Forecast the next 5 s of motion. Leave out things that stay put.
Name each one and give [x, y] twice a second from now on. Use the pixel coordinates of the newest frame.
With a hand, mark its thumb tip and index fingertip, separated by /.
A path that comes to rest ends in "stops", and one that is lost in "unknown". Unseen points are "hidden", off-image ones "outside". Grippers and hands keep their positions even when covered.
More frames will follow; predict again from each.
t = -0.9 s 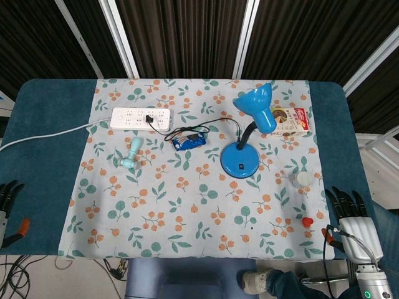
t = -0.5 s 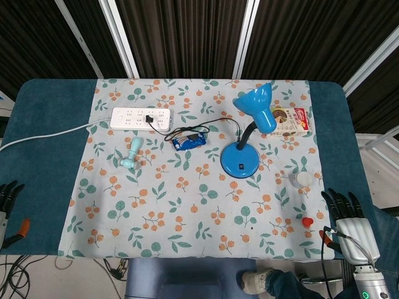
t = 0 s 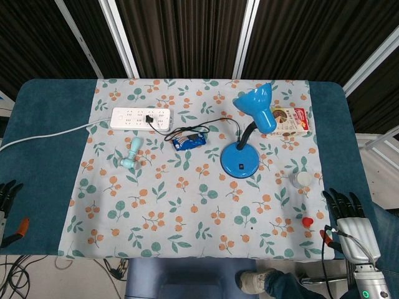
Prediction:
left robot hand: [27, 218]/[23, 184] [22, 217]/[18, 183] [23, 217]/[18, 183] [22, 216]/[16, 182] [20, 216]/[15, 181] stops
right robot hand: [322, 230]/[324, 191] [310, 229]/[307, 193] [276, 207]/[268, 179] [259, 195]/[249, 170] [257, 192]/[246, 167] [255, 190]/[243, 166] [254, 189]/[241, 166] [253, 189]/[241, 167] [252, 188]/[241, 166] [258, 185]/[248, 159] [280, 189]/[272, 151]

